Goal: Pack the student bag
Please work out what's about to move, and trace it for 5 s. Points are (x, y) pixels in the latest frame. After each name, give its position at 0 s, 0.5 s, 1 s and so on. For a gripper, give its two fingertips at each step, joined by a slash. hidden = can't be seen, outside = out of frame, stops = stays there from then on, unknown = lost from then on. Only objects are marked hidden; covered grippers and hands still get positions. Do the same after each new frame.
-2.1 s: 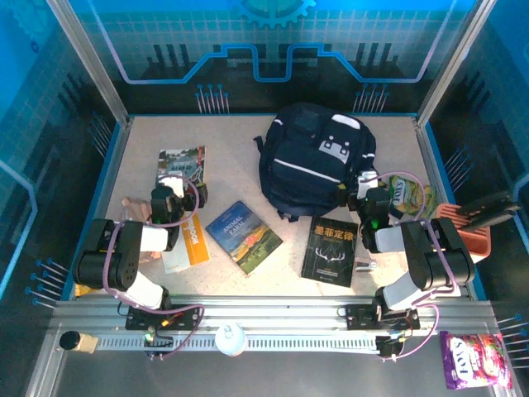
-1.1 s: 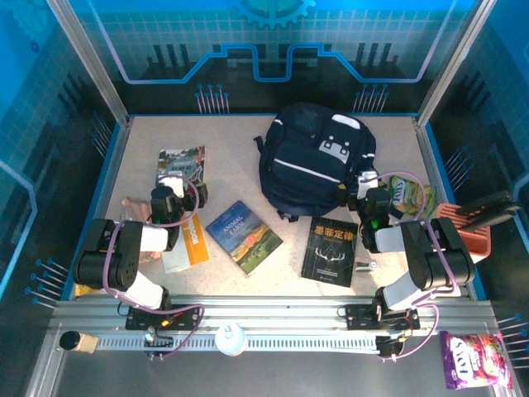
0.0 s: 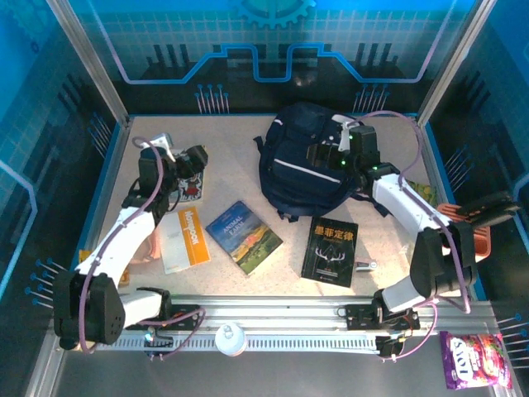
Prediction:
navy blue backpack: (316, 160) (316, 160) (316, 160) (311, 160) (292, 161) (292, 160) (294, 159) (296, 157) (294, 155) (294, 155) (289, 152)
robot's left gripper: (155, 164)/(179, 146) (218, 173)/(240, 159) (265, 165)/(283, 154) (247, 174)/(266, 163) (213, 158)/(233, 145) (237, 199)/(259, 186) (243, 199)/(264, 186) (241, 192)/(261, 179) (228, 185)/(249, 171) (228, 186)/(249, 173) (224, 186)/(245, 173)
robot's right gripper: (313, 150)/(339, 153) (301, 154)/(323, 161) (304, 158)/(326, 165) (292, 168)/(312, 175) (281, 162)/(297, 171) (330, 183)/(343, 197) (324, 190)/(334, 203) (319, 189)/(322, 193) (316, 184)/(320, 189) (320, 187)/(327, 196) (318, 185)/(320, 187)

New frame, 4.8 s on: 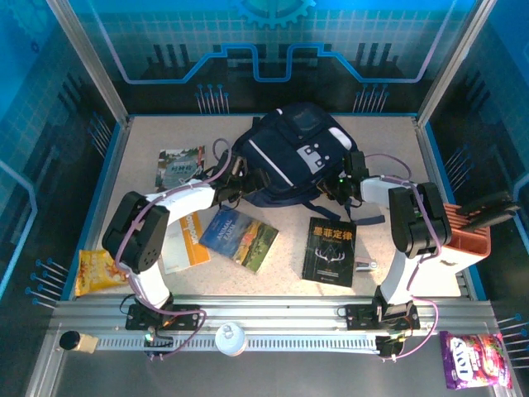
navy blue backpack: (293, 155) (283, 149) (279, 146) (278, 146) (278, 146) (278, 146) (278, 146) (278, 146) (280, 147) (289, 150) (294, 153)
robot's left gripper: (227, 186)/(248, 173) (242, 191)/(265, 183) (268, 183)/(282, 179) (269, 174)/(278, 173) (272, 173)/(278, 172) (273, 173)/(274, 173) (248, 182)/(249, 181) (240, 181)/(246, 180) (241, 184)/(241, 184) (229, 186)/(229, 186) (241, 182)/(241, 182)
robot's right gripper: (320, 187)/(322, 189) (306, 177)/(308, 179) (301, 169)/(303, 171) (299, 164)/(301, 166) (299, 164)/(300, 166) (299, 164)/(301, 166) (299, 163)/(301, 164) (300, 163)/(301, 165) (300, 163)/(302, 165) (318, 166)/(320, 168) (328, 168)/(340, 180)

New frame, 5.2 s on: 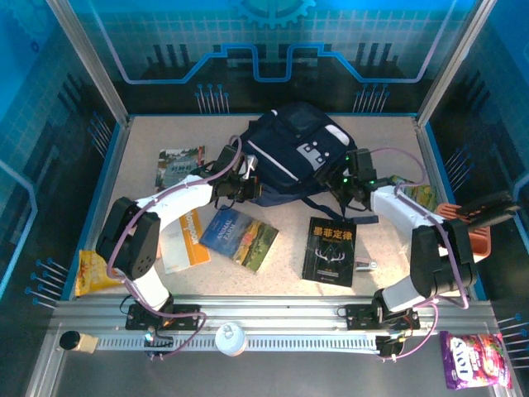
navy blue backpack: (296, 154) (295, 154) (283, 153) (283, 154) (283, 155) (283, 155) (286, 154) (288, 154) (290, 155) (291, 159) (292, 160)
robot's left gripper: (242, 184)/(243, 184) (243, 188)/(243, 188) (257, 191)/(258, 191) (264, 191)/(264, 191) (264, 191)/(265, 191) (262, 192)/(263, 192) (243, 187)/(244, 187) (239, 187)/(240, 187) (246, 191)/(247, 191) (257, 195)/(258, 195) (259, 197)/(260, 197)
robot's right gripper: (320, 177)/(331, 190) (299, 190)/(306, 198) (303, 180)/(308, 184) (309, 181)/(318, 194) (297, 192)/(304, 206) (293, 192)/(296, 198) (308, 186)/(309, 187) (315, 182)/(316, 183) (320, 175)/(328, 180) (303, 179)/(318, 196) (291, 191)/(302, 209)

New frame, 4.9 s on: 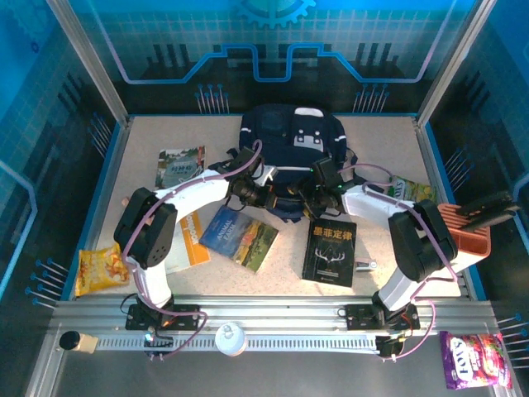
navy blue backpack: (292, 160) (292, 160) (293, 160) (293, 158) (290, 155) (283, 154) stops
black book with antler cover: (330, 251) (330, 251) (330, 251) (330, 251) (330, 251) (330, 251) (330, 251) (330, 251) (329, 241) (328, 227) (328, 227)
robot's left gripper: (259, 197)/(260, 197) (255, 198)/(256, 198) (237, 191)/(238, 191) (227, 177)/(228, 177) (225, 166)/(225, 166) (201, 163)/(213, 160) (180, 165)/(202, 154) (199, 172)/(224, 159) (230, 179)/(254, 166) (276, 190)/(299, 183) (288, 204)/(305, 203)
robot's right gripper: (292, 192)/(304, 210) (299, 199)/(301, 203) (313, 194)/(313, 195) (314, 191)/(315, 192) (308, 189)/(309, 190) (281, 187)/(283, 189) (280, 180)/(298, 187) (309, 220)/(336, 228) (312, 204)/(335, 217) (324, 188)/(345, 201) (344, 218)/(359, 226)

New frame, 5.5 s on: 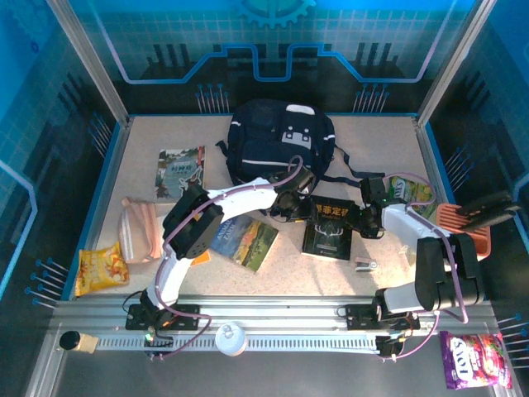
black book with antler cover: (328, 227) (328, 227) (331, 226) (337, 224) (338, 223) (331, 218) (279, 162) (266, 166) (254, 170) (247, 172) (254, 168)
robot's left gripper: (291, 209)/(301, 208) (292, 214)/(304, 212) (295, 214)/(306, 211) (310, 205)/(318, 201) (310, 208)/(318, 204) (307, 201)/(309, 200) (254, 153)/(256, 151) (224, 169)/(225, 166) (222, 172)/(222, 170) (220, 174)/(220, 172) (217, 179)/(220, 169)
robot's right gripper: (348, 224)/(356, 228) (346, 225)/(353, 229) (347, 224)/(352, 228) (352, 225)/(357, 228) (352, 225)/(356, 228) (349, 218)/(358, 225) (319, 177)/(335, 189) (270, 179)/(289, 196) (253, 177)/(265, 198) (255, 177)/(260, 191) (263, 177)/(264, 179)

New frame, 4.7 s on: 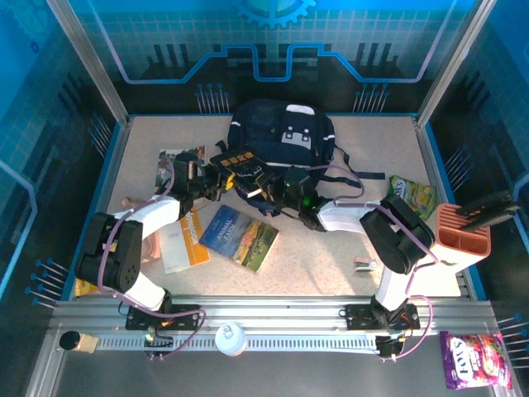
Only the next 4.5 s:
navy blue backpack: (280, 155) (280, 155) (280, 155) (283, 159) (286, 161) (286, 161) (286, 161) (285, 158) (286, 161) (289, 166)
black book with antler cover: (246, 172) (265, 160) (303, 147) (329, 149) (343, 154) (350, 159) (354, 162) (359, 165) (368, 172) (358, 177)
robot's left gripper: (219, 173)/(219, 170) (213, 176)/(221, 160) (229, 167)/(244, 155) (260, 190)/(277, 183) (278, 178)/(299, 178) (273, 163)/(288, 175) (274, 162)/(284, 176) (276, 163)/(280, 170) (281, 160)/(282, 160) (286, 139)/(287, 140)
robot's right gripper: (258, 179)/(261, 185) (276, 168)/(278, 171) (318, 152)/(320, 154) (337, 158)/(340, 160) (352, 165)/(355, 167) (357, 169)/(360, 171) (360, 172)/(362, 174) (363, 175)/(365, 177) (374, 178)/(377, 181) (371, 190)/(374, 193)

